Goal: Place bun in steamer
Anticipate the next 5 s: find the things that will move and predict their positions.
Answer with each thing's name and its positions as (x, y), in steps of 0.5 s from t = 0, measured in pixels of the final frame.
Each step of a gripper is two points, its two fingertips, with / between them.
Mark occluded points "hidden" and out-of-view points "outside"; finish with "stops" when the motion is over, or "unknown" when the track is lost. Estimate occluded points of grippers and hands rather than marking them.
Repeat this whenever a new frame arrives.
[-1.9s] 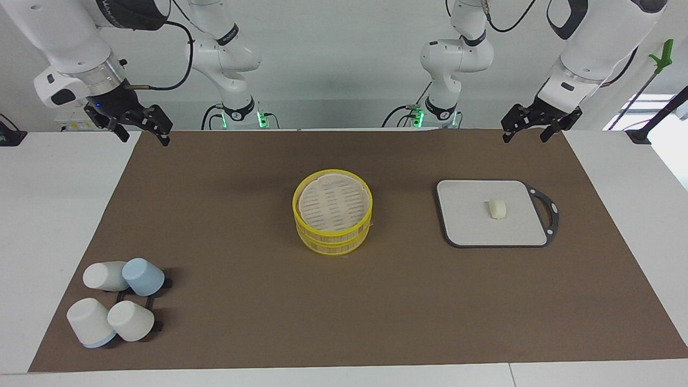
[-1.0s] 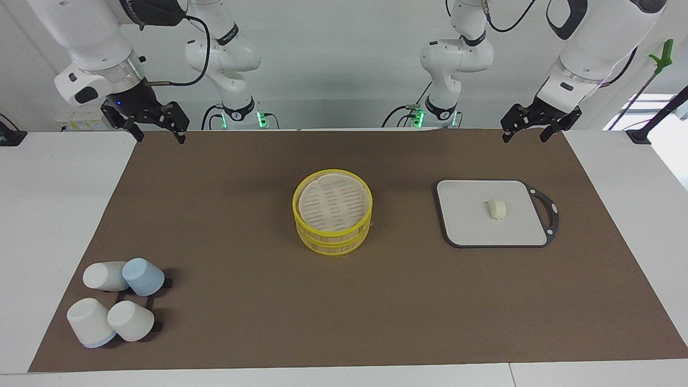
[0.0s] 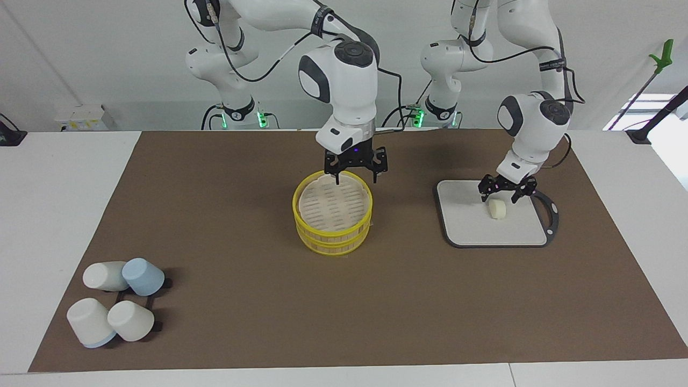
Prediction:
yellow-rimmed steamer lid: (333, 204) (333, 204) (333, 204) (333, 204) (321, 196) (251, 201) (143, 212) (135, 214) (135, 214) (213, 208) (327, 185)
small white bun: (497, 209) (497, 209) (498, 208) (505, 196) (507, 164) (486, 163) (359, 186) (332, 200) (332, 200) (332, 200) hidden
robot's left gripper: (485, 201)/(513, 202) (486, 207)/(508, 208) (490, 208)/(502, 209) (498, 189)/(511, 189) (499, 159)/(513, 159) (469, 162)/(482, 160) (347, 186)/(359, 185) (325, 200)/(336, 200) (322, 200)/(350, 198) (411, 178)/(442, 171) (480, 154)/(513, 152)
robot's right gripper: (339, 183)/(373, 182) (367, 190)/(397, 189) (364, 191)/(394, 189) (363, 194)/(382, 191) (360, 192)/(363, 192) (286, 195)/(290, 194) (187, 200)/(191, 200) (183, 201)/(187, 201) (186, 200)/(190, 200) (258, 195)/(262, 194) (363, 178)/(367, 178)

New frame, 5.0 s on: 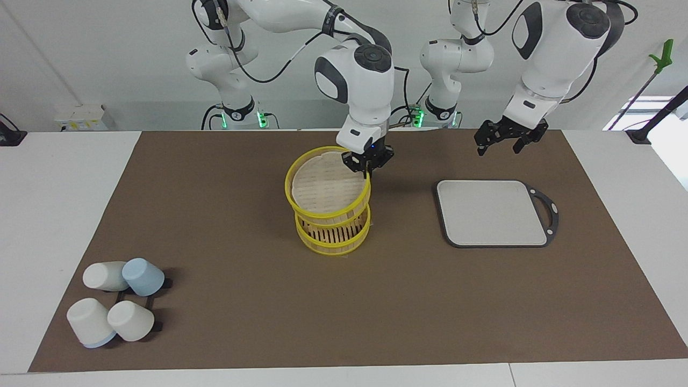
yellow-rimmed steamer lid: (328, 185) (329, 194) (331, 200) stops
robot's left gripper: (481, 154)/(514, 152) (497, 140)/(531, 138) (501, 137)/(536, 136) stops
robot's right gripper: (363, 178)/(367, 178) (365, 187)/(368, 187) (365, 194)/(368, 194) (366, 198)/(369, 198) (367, 200)/(370, 199) (361, 198)/(379, 194) (300, 185)/(336, 184) (198, 151)/(237, 157) (167, 127)/(207, 130) (163, 126)/(203, 129) (169, 126)/(208, 127)

